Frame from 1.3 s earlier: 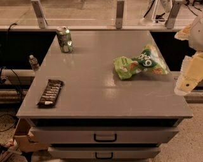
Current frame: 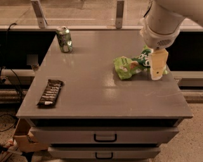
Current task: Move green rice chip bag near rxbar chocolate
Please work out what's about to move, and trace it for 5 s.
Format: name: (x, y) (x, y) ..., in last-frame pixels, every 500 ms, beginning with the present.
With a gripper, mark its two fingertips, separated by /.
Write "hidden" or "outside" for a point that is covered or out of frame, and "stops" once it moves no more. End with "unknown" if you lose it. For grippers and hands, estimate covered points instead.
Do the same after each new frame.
green rice chip bag: (141, 63) (141, 64) (141, 64) (139, 62) (134, 57) (129, 53) (121, 49) (110, 53) (89, 62) (77, 71) (64, 80)
robot gripper with yellow fingers: (156, 78)/(141, 33) (151, 76)/(139, 41) (146, 74)/(137, 49) (141, 68)/(135, 53) (136, 57)/(131, 48) (130, 49)/(127, 42) (125, 45)/(121, 38) (113, 49)/(109, 42) (92, 58)/(89, 51) (79, 67)/(76, 59) (65, 75)/(62, 68)

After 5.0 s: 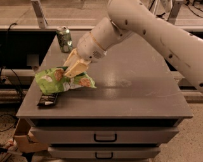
green rice chip bag: (64, 80) (63, 79) (65, 77) (66, 74) (67, 74) (66, 74) (65, 74) stops
robot gripper with yellow fingers: (65, 75)/(62, 68) (64, 75)/(61, 67) (65, 72)/(63, 65) (67, 70)/(65, 63) (67, 70)/(65, 63) (68, 72)/(65, 61) (71, 78)/(66, 56) (74, 84)/(66, 50) (80, 85)/(71, 47) (88, 84)/(79, 45) (95, 83)/(87, 44)

